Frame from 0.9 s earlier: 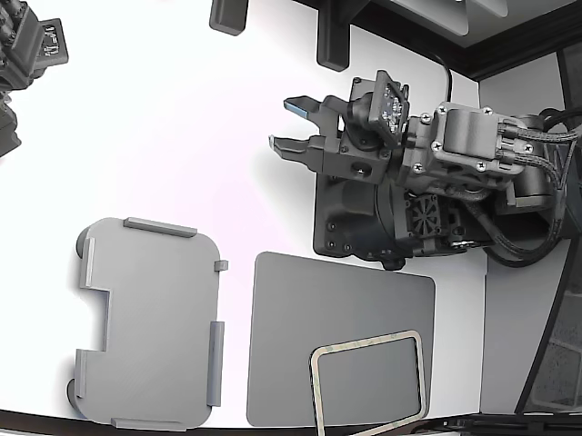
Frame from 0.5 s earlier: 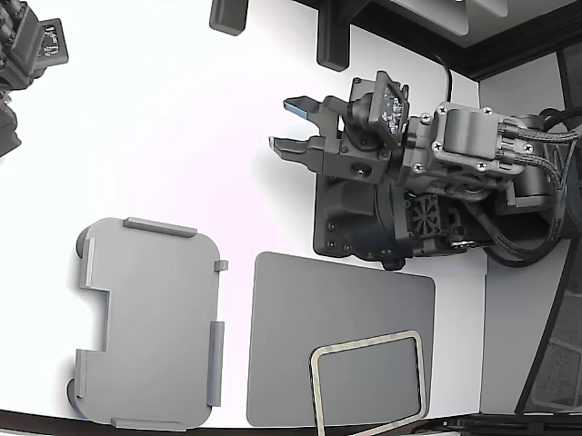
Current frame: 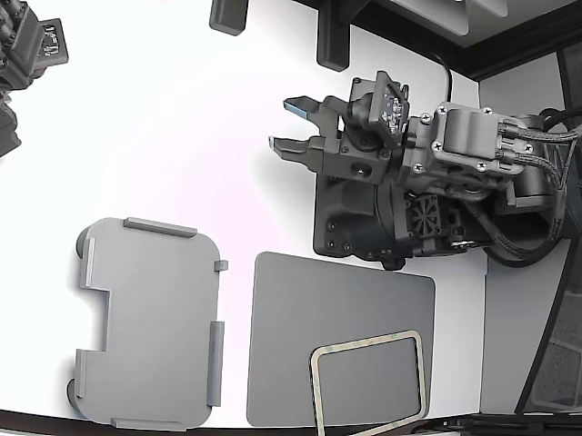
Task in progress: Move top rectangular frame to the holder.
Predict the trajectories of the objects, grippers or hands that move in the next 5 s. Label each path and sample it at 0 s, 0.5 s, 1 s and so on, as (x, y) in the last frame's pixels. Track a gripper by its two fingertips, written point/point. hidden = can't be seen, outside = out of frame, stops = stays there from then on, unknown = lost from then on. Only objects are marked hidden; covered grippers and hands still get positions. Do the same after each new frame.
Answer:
right gripper: (284, 104)/(270, 142) (284, 104)/(270, 142) (284, 104)/(270, 142) (284, 104)/(270, 142) (283, 106)/(269, 144) (276, 117)/(266, 157) (281, 107)/(269, 150) (298, 228)/(298, 281) (332, 318)/(332, 358) (348, 323)/(349, 356) (342, 329)/(344, 358)

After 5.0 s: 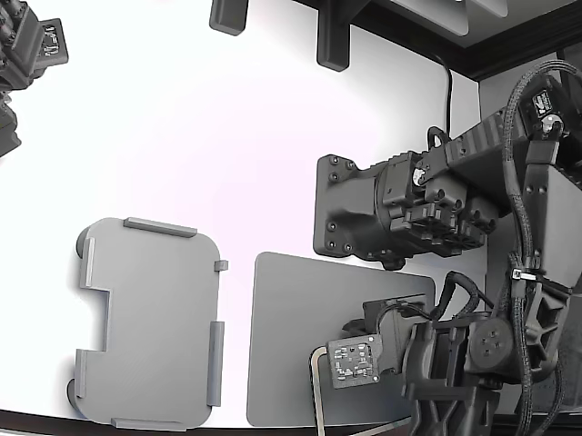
beige rectangular frame: (370, 386) (370, 387) (373, 392) (375, 397) (336, 423) (217, 386) (158, 346) (155, 331) (158, 327) (156, 325) (152, 325)
right gripper: (342, 329)/(345, 358) (339, 331)/(342, 355) (344, 337)/(346, 353) (349, 344)/(349, 352) (331, 357)/(332, 364) (251, 333)/(251, 338) (208, 307)/(206, 312) (205, 293)/(203, 297) (208, 290)/(206, 294) (206, 290)/(204, 295) (204, 288)/(200, 292)

